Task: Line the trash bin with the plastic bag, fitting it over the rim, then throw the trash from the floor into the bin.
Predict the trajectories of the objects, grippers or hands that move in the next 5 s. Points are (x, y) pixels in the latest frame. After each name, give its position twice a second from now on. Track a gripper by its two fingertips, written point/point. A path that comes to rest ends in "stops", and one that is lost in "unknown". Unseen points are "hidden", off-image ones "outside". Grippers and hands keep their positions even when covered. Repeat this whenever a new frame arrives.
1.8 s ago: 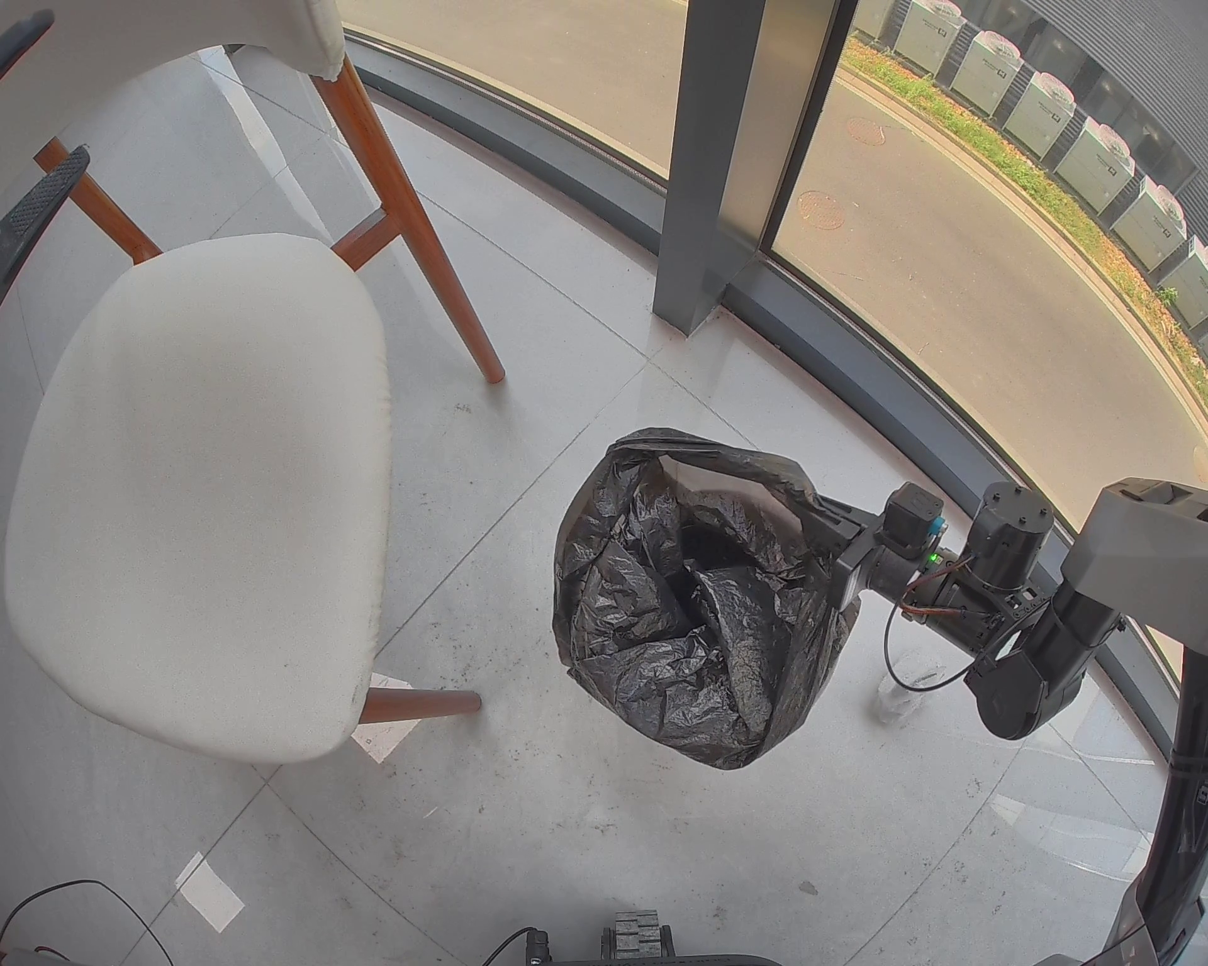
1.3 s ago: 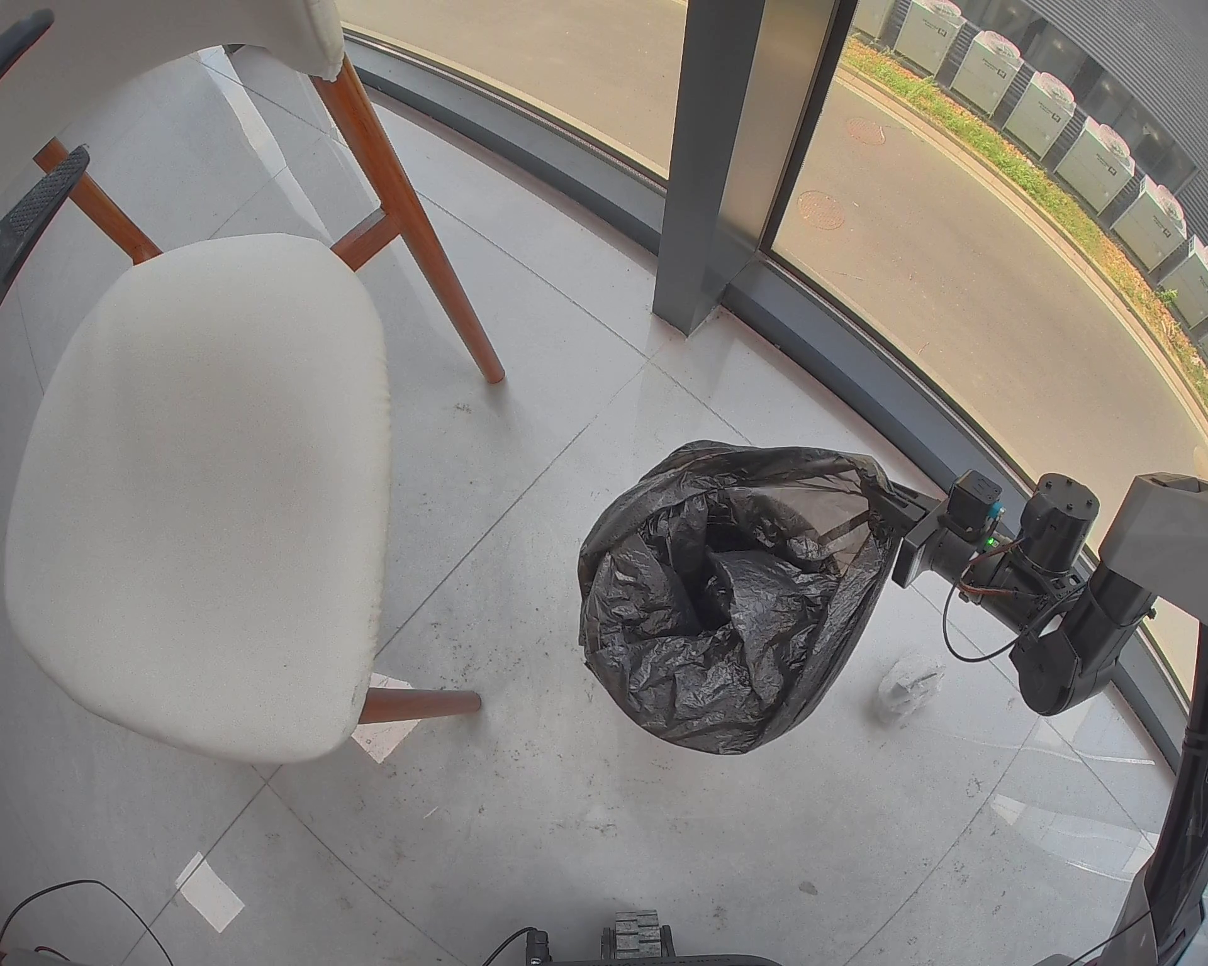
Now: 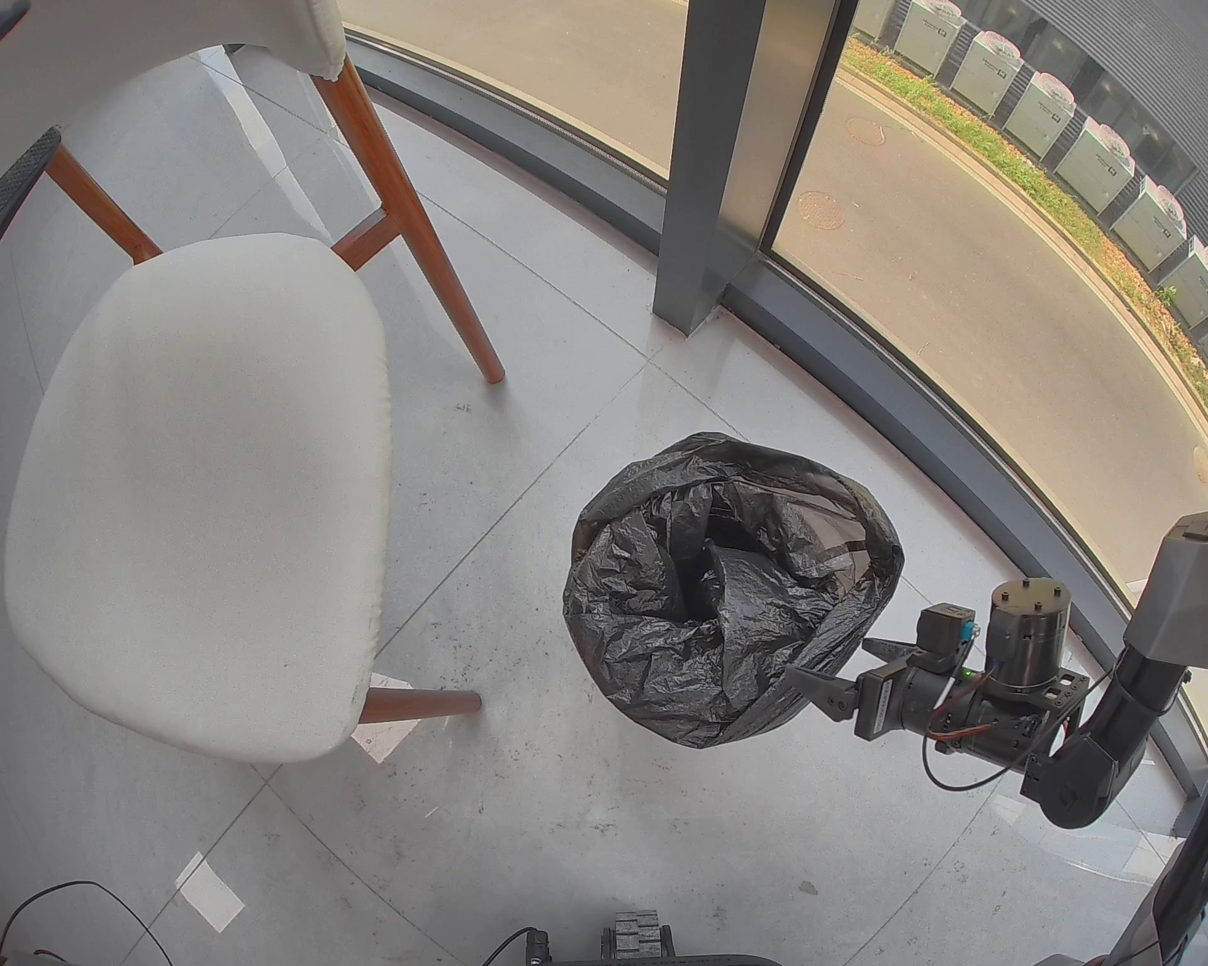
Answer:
black plastic bin bag: (729, 587) (723, 587) (718, 587) (720, 587) (732, 587) (725, 589) (704, 588) (683, 587) (645, 588) (549, 595) (505, 592)
crumpled white plastic trash: hidden hidden hidden hidden hidden hidden hidden hidden (866, 694) (805, 703) (771, 704)
robot's left gripper: (53, 135)/(25, 10) (17, 119)/outside (8, 122)/outside (9, 123)/outside (8, 122)/outside (9, 123)/outside (13, 117)/outside (49, 106)/outside (61, 112)/outside (57, 106)/outside (56, 102)/outside
robot's right gripper: (792, 676)/(866, 653) (741, 649)/(827, 647) (760, 644)/(849, 643) (816, 650)/(819, 650) (879, 665)/(882, 664) (858, 679)/(878, 677) (827, 660)/(910, 659) (827, 591)/(906, 610) (812, 592)/(888, 611) (830, 657)/(905, 665) (779, 701)/(853, 704)

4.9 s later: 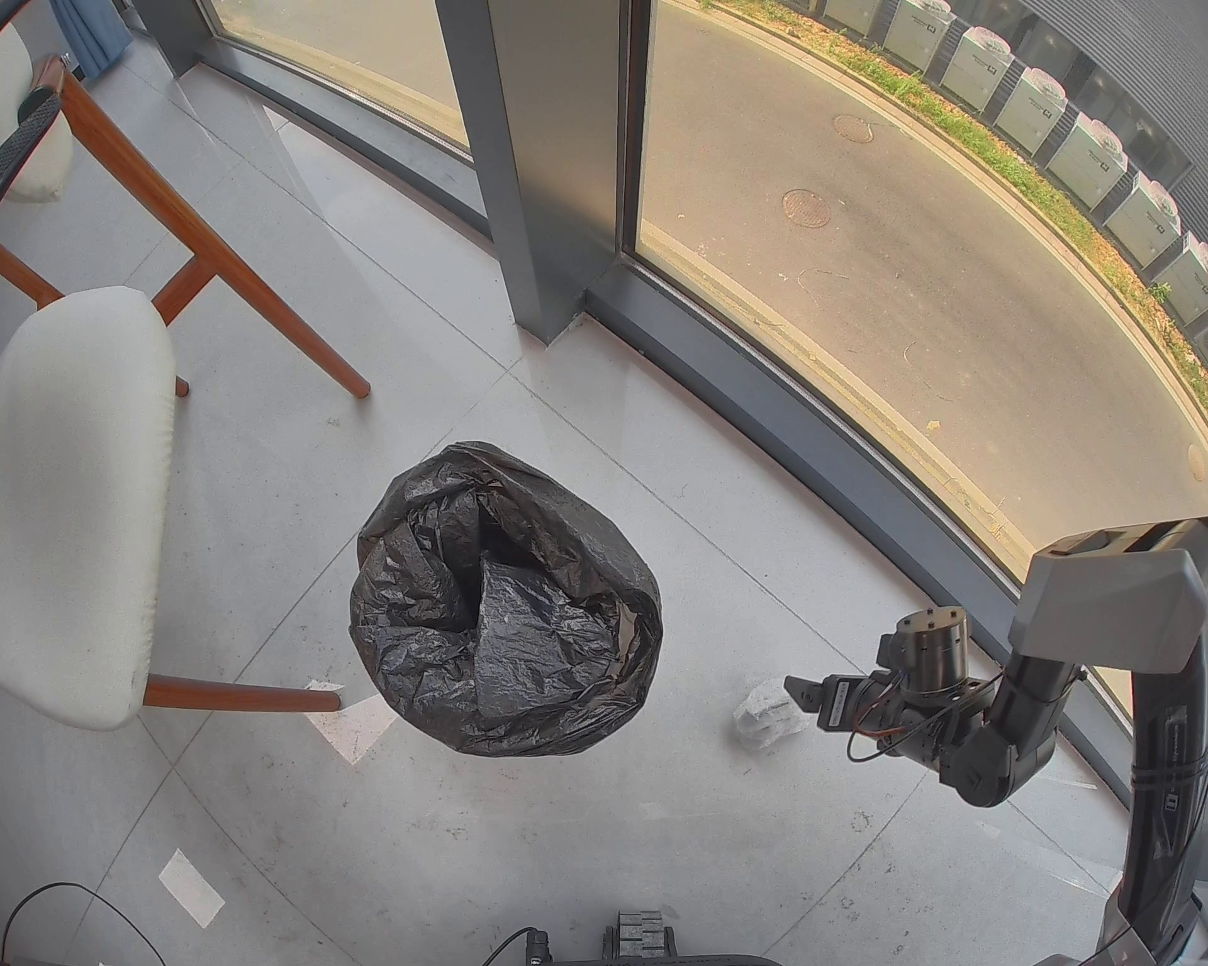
black plastic bin bag: (504, 604) (508, 543) (508, 528) (508, 525) stops
crumpled white plastic trash: (770, 713) (776, 668) (776, 654) (776, 651) (776, 651) (761, 616) (736, 562) (566, 540) (498, 479) (513, 515) (525, 543)
robot's left gripper: (56, 102)/outside (57, 107)/outside (57, 108)/outside (60, 115)/outside (60, 116)/outside (56, 105)/outside (52, 92)/outside (52, 92)/outside (50, 90)/outside (49, 88)/outside (23, 179)/(30, 97)
robot's right gripper: (791, 686)/(865, 691) (739, 695)/(810, 710) (731, 679)/(802, 698) (729, 634)/(798, 658) (747, 630)/(809, 650) (778, 645)/(784, 648) (734, 565)/(742, 568) (556, 555)/(565, 557) (439, 407)/(527, 431) (738, 345)/(798, 389) (1083, 517)/(1130, 531)

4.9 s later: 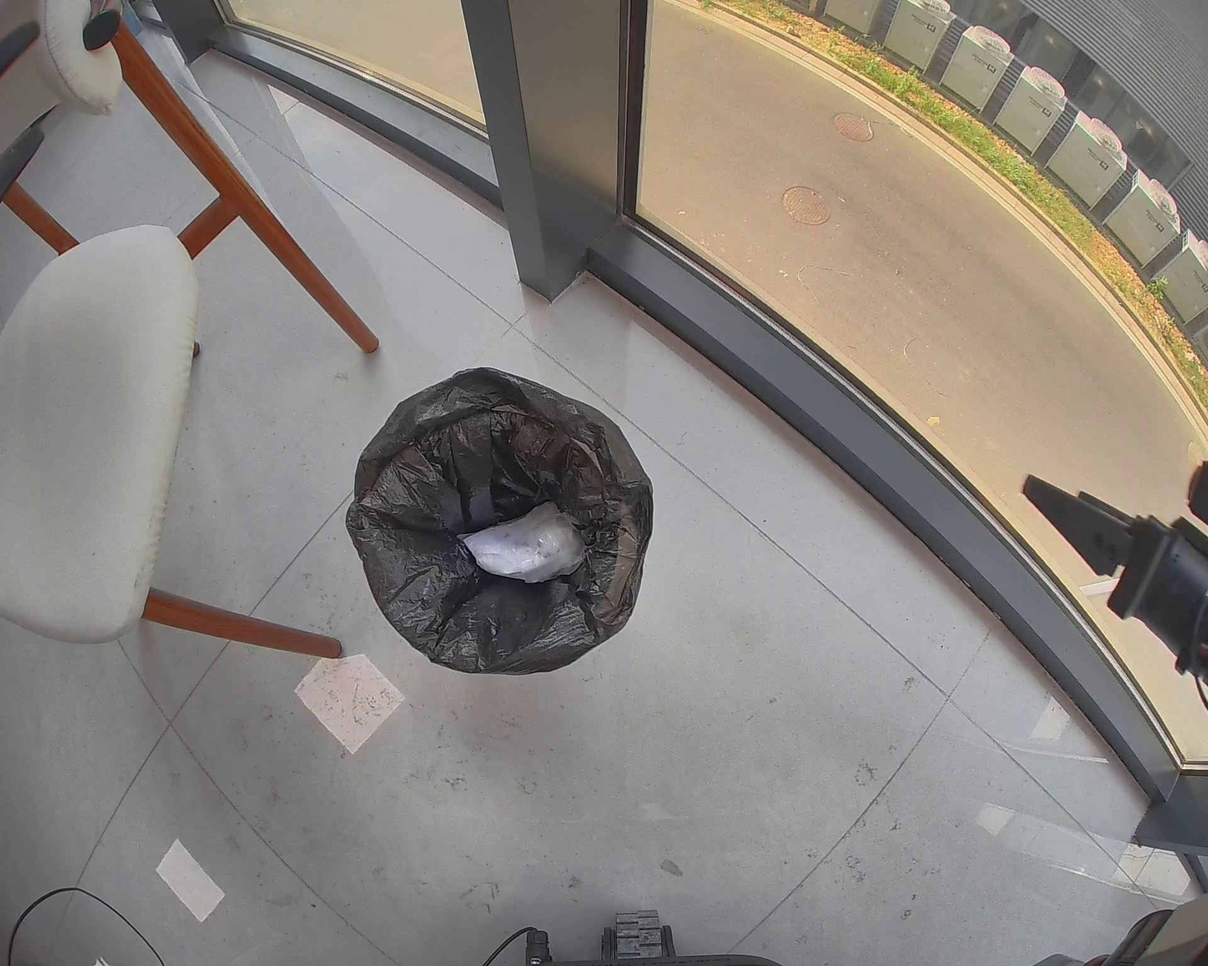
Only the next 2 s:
robot's left gripper: (36, 142)/(34, 47) outside (72, 789)/(162, 852) (64, 813)/(155, 857) (67, 817)/(155, 860)
robot's right gripper: (1032, 493)/(1083, 508) (1206, 633)/outside (1135, 804)/(1202, 752) (1135, 809)/(1201, 762) (1137, 807)/(1202, 762)

